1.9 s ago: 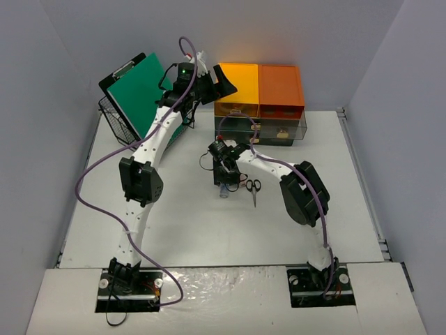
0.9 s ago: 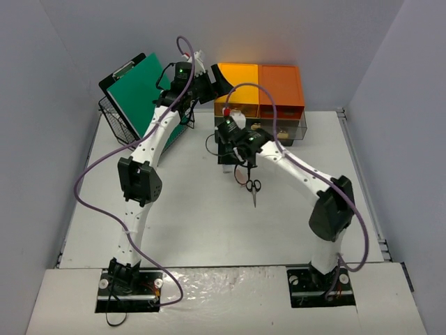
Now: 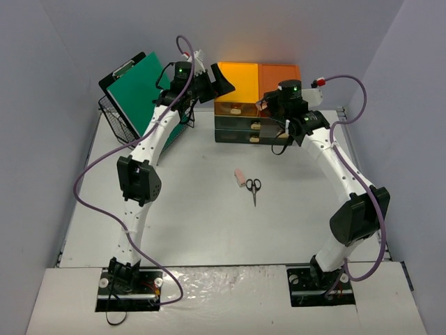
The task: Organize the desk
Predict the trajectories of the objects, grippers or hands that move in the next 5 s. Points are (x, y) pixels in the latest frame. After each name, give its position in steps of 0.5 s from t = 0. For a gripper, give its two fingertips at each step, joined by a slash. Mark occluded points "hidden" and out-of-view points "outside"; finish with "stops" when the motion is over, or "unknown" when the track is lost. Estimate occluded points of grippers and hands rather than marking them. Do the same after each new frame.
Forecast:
small clear jar: (264, 104) (269, 111) (273, 115) (274, 116) hidden hidden hidden hidden hidden hidden hidden
small drawer of orange box: (282, 126) (282, 126) (282, 126) (282, 126) (282, 126) (282, 126) (282, 126) (282, 126) (282, 124) (281, 112) (281, 108)
robot's left gripper: (218, 95)/(231, 89) (218, 95)/(231, 89) (214, 95)/(228, 89) (209, 106)/(223, 100) (209, 107)/(223, 100) (210, 106)/(224, 100) (210, 99)/(224, 92) (205, 103)/(219, 95) stops
robot's right gripper: (268, 96)/(270, 102) (272, 104)/(274, 110) (277, 111)/(279, 116) (277, 108)/(281, 118) (276, 99)/(283, 114) (287, 96)/(297, 112) (283, 123)/(295, 137) (282, 127)/(295, 140) (275, 136)/(288, 148) (277, 114)/(289, 126) (276, 119)/(287, 131)

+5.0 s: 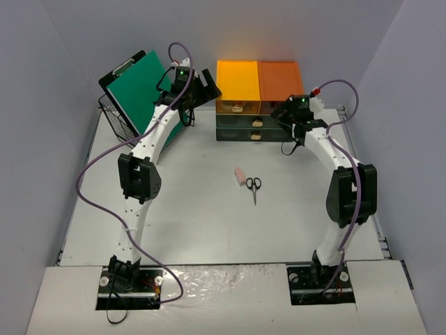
wide smoky drawer: (257, 121) (257, 122) (257, 123) (257, 123) (257, 123) (257, 123) (257, 123) (257, 125) (258, 135) stops
robot's right gripper: (276, 117)/(287, 129) (267, 132)/(269, 145) (257, 115)/(255, 125) (251, 116)/(249, 125) (251, 118)/(250, 126) (263, 123)/(261, 131) (259, 121)/(257, 129) (257, 123)/(257, 127) (258, 147)/(258, 151) (254, 148)/(261, 160) (251, 164)/(260, 168)

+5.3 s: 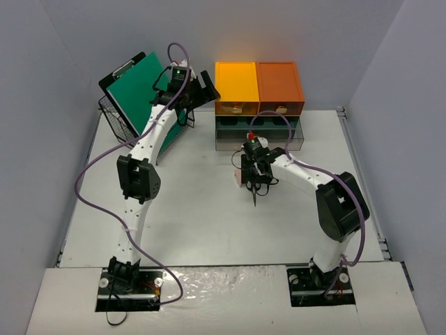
pink mini stapler: (240, 177) hidden hidden hidden (232, 142) hidden hidden hidden (242, 133) stops
robot's right gripper: (248, 182)/(258, 182) (239, 182)/(249, 179) (239, 181)/(246, 180) (240, 180)/(245, 178) (237, 133)/(242, 133) (245, 131)/(250, 131) (244, 132)/(248, 133) (241, 133)/(251, 134) (246, 128)/(263, 130) (261, 165)/(268, 177) (251, 141)/(255, 154)

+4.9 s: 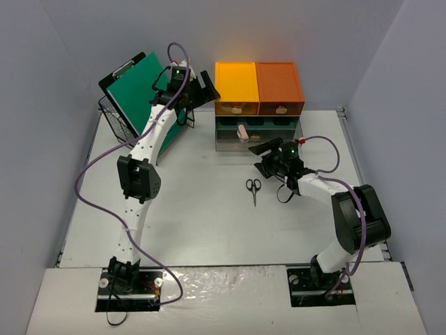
pink mini stapler: (242, 133) (242, 121) (242, 119) (242, 120) (242, 120) (242, 119) hidden hidden hidden hidden hidden
wide smoky drawer: (259, 136) (257, 126) (257, 123) stops
robot's right gripper: (252, 150)/(257, 163) (251, 132)/(255, 144) (252, 123)/(258, 135) (256, 141)/(263, 151) (253, 142)/(256, 154) (249, 129)/(250, 141) (252, 138)/(253, 149) (254, 136)/(254, 144) (253, 138)/(253, 143) (252, 136)/(251, 139) (252, 142)/(251, 146)

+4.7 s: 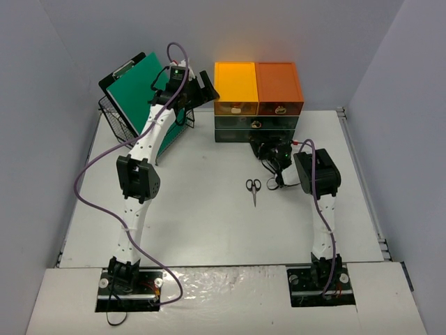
wide smoky drawer: (254, 135) (254, 143) (254, 148) stops
robot's right gripper: (252, 136)/(251, 139) (252, 150)/(252, 154) (251, 158)/(250, 161) (245, 153)/(247, 167) (243, 136)/(257, 145) (262, 185)/(276, 186) (257, 193)/(268, 193) (250, 182)/(262, 182) (249, 178)/(259, 179) (252, 184)/(260, 184) (251, 183)/(258, 184)

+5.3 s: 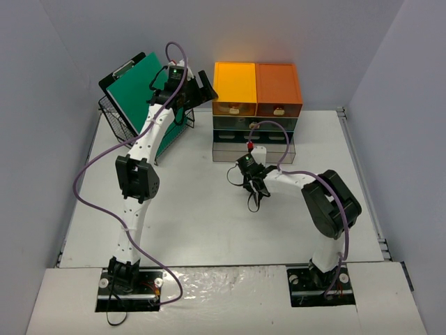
black-handled scissors: (254, 191) (249, 186) (245, 159) (248, 139) (251, 133) (258, 146) (257, 144) (257, 138) (256, 133) (260, 134) (258, 138)
robot's right gripper: (252, 183)/(256, 183) (253, 186)/(255, 186) (253, 134)/(255, 134) (259, 132)/(260, 133) (262, 128)/(263, 130) (270, 143)/(270, 145) (270, 143)/(270, 145) (270, 138)/(270, 140) (269, 131)/(269, 133) (267, 135)/(267, 137) (266, 135)/(266, 138)

